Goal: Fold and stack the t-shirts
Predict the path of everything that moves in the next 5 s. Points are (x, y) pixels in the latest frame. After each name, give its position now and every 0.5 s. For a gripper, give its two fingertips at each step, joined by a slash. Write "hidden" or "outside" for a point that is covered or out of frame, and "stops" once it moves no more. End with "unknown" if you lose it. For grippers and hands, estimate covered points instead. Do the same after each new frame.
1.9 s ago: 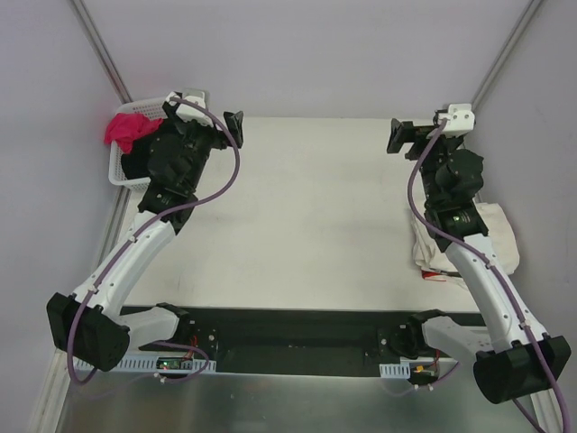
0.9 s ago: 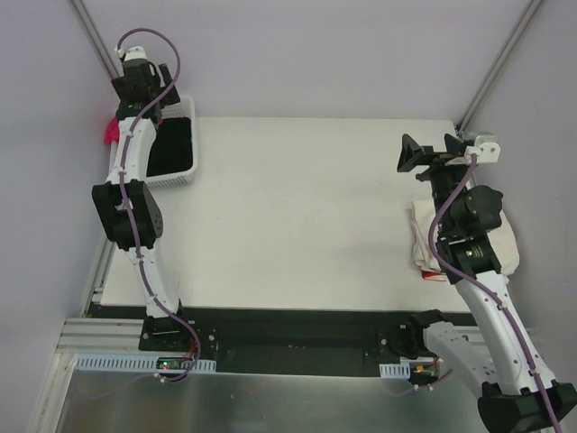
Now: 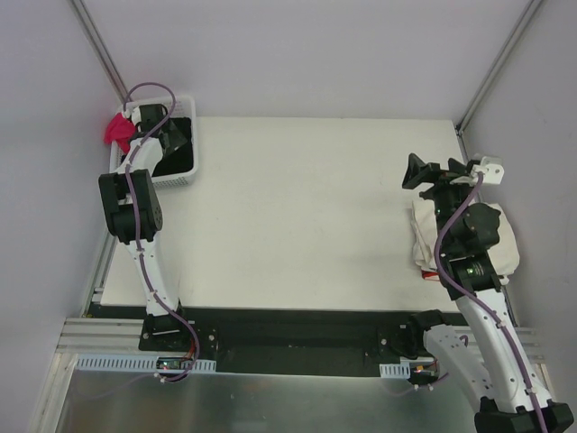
black t-shirt with daisy print: (159, 149) (159, 149) (163, 132) (190, 120) (234, 138) (248, 177) (264, 187) (278, 196) (275, 193) stops
robot's left gripper: (155, 160)/(177, 144) (165, 154)/(170, 150) (169, 116)/(170, 115) (190, 16)/(192, 16) (229, 39)/(230, 40) (290, 104)/(291, 104) (334, 147)/(335, 148) (315, 142)/(330, 153) (297, 182)/(317, 192) (300, 178)/(323, 190) (302, 179)/(324, 191)
robot's right gripper: (413, 154)/(449, 158) (429, 157)/(466, 165) (427, 162)/(464, 169) (408, 162)/(441, 167) (395, 163)/(426, 168) (389, 162)/(419, 167) (379, 162)/(407, 167) (375, 163)/(402, 167) (370, 165)/(397, 169) (367, 167)/(393, 171) (373, 165)/(401, 169)

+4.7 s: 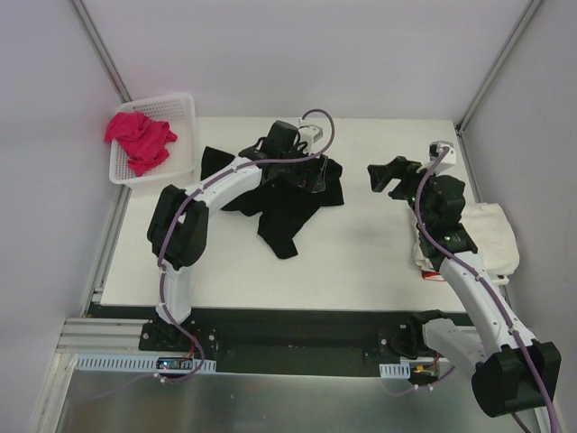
robot's left gripper: (302, 176)/(325, 187) (302, 179)/(324, 190) (306, 188)/(316, 192) (305, 187)/(316, 192) (303, 180)/(315, 186) (302, 179)/(314, 185) (303, 180)/(313, 184) (304, 180)/(313, 185) (304, 185)/(311, 188) (308, 183)/(309, 183) (303, 85)/(304, 86)
robot's right gripper: (370, 166)/(398, 169) (373, 166)/(401, 170) (375, 166)/(403, 170) (375, 166)/(403, 170) (373, 167)/(401, 172) (373, 167)/(401, 172) (373, 167)/(401, 171) (374, 166)/(402, 171) (374, 166)/(402, 171) (374, 167)/(401, 172) (357, 177)/(380, 181)

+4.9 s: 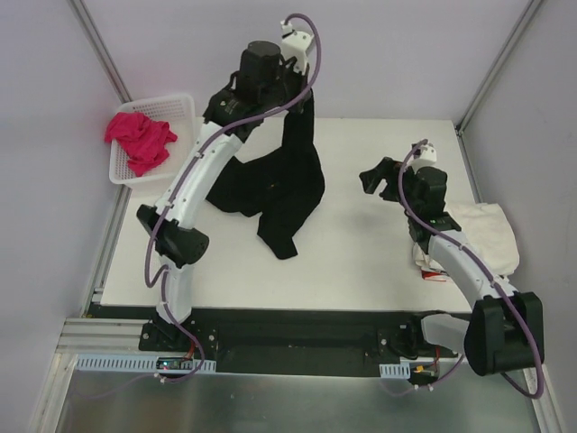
black t-shirt with daisy print: (275, 184) (260, 176) (253, 171) (246, 167) (243, 168) (246, 168) (269, 167) (319, 157) (359, 148) (335, 140) (335, 123)
robot's left gripper: (310, 93)/(311, 94) (282, 75)/(283, 75) (267, 58)/(268, 59) (229, 42)/(230, 43) (231, 48)/(232, 48) (232, 48)/(233, 49) (232, 60)/(233, 60) (230, 78)/(231, 79) (208, 81)/(209, 81) (196, 50)/(197, 50) (195, 24)/(196, 24)
robot's right gripper: (362, 174)/(386, 178) (307, 195)/(325, 197) (278, 235)/(295, 233) (274, 249)/(291, 247) (263, 248)/(279, 245) (271, 246)/(271, 246) (366, 169)/(366, 169) (481, 95)/(481, 95) (499, 81)/(499, 81) (469, 80)/(469, 80) (454, 32)/(454, 32)

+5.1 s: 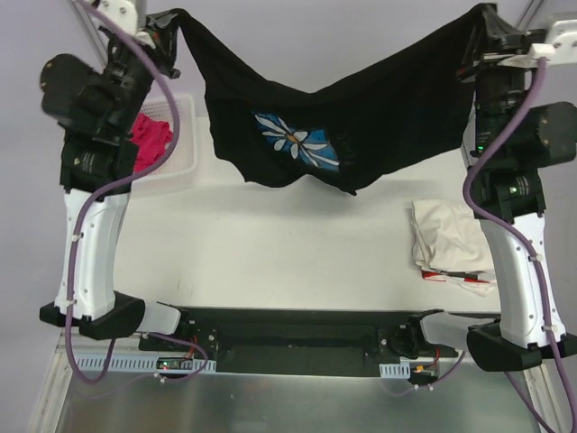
black t-shirt with daisy print: (335, 118) (309, 149) (315, 175) (308, 131) (309, 95) (321, 113) (308, 127) (295, 142) (293, 98) (308, 179) (311, 215)
robot's left gripper: (176, 9)/(177, 9) outside outside (204, 2)/(205, 3) outside (131, 22)/(132, 22) outside outside (159, 15)/(160, 16) (99, 140)/(150, 147) (140, 142)/(181, 148)
robot's right gripper: (483, 5)/(483, 5) (542, 11)/(542, 11) (522, 13)/(522, 13) (412, 24)/(412, 24) (447, 16)/(447, 16) (484, 57)/(484, 57) (471, 49)/(471, 49) (416, 25)/(416, 25) (422, 57)/(422, 57) (484, 124)/(528, 127) (467, 150)/(499, 154)

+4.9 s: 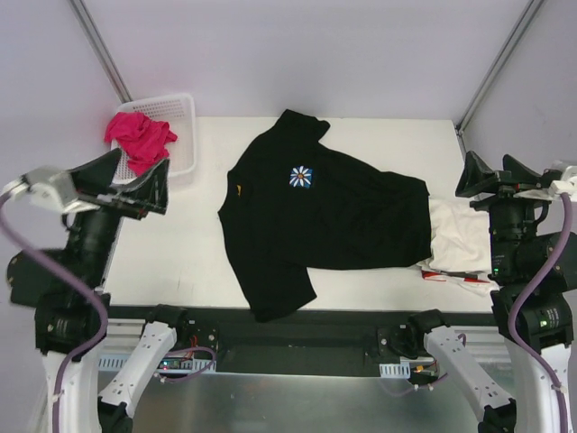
black t-shirt with daisy print: (311, 215) (311, 215) (311, 215) (311, 215) (310, 214) (306, 212) (287, 206) stops
white plastic basket: (152, 140) (152, 140) (152, 140) (152, 140) (152, 140) (152, 140) (151, 141) (142, 144) stops
robot's left gripper: (123, 145)/(168, 153) (217, 169)/(244, 166) (250, 165)/(271, 160) (267, 168)/(284, 161) (269, 167)/(285, 157) (260, 162)/(274, 148) (226, 155)/(242, 138) (214, 153)/(231, 136) (228, 153)/(245, 140) (236, 154)/(253, 144) (241, 143)/(259, 138)
robot's right gripper: (470, 150)/(504, 153) (434, 149)/(449, 150) (412, 146)/(426, 146) (397, 145)/(409, 145) (401, 144)/(415, 144) (422, 136)/(440, 137) (429, 137)/(450, 139) (413, 146)/(433, 147) (363, 141)/(366, 141) (352, 157)/(353, 157) (350, 167)/(352, 168)

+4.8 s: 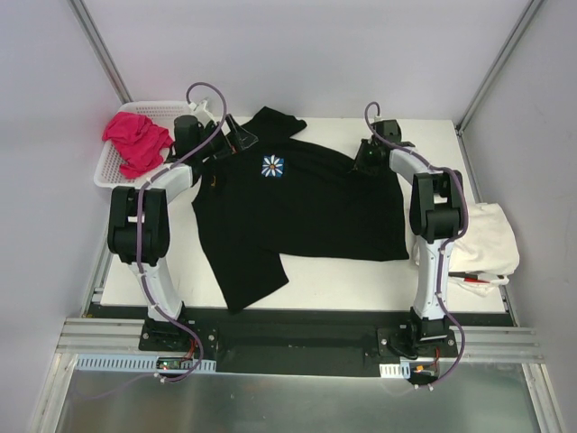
black t-shirt with daisy print: (286, 206) (286, 206) (286, 206) (286, 206) (286, 206) (286, 206) (286, 206) (286, 205) (308, 193) stops
robot's left gripper: (238, 144)/(257, 137) (242, 143)/(261, 139) (239, 139)/(259, 138) (247, 143)/(266, 144) (252, 146)/(269, 150) (251, 149)/(268, 153) (251, 145)/(268, 149) (252, 147)/(269, 150) (253, 151)/(270, 153) (255, 152)/(271, 155) (272, 169)/(285, 164)
robot's right gripper: (349, 172)/(351, 173) (360, 156)/(361, 157) (363, 158)/(366, 160) (359, 160)/(366, 167) (397, 153)/(405, 162) (390, 163)/(398, 172) (387, 160)/(392, 167) (387, 164)/(387, 164) (410, 125)/(410, 125) (412, 126)/(421, 137) (414, 129)/(422, 139)

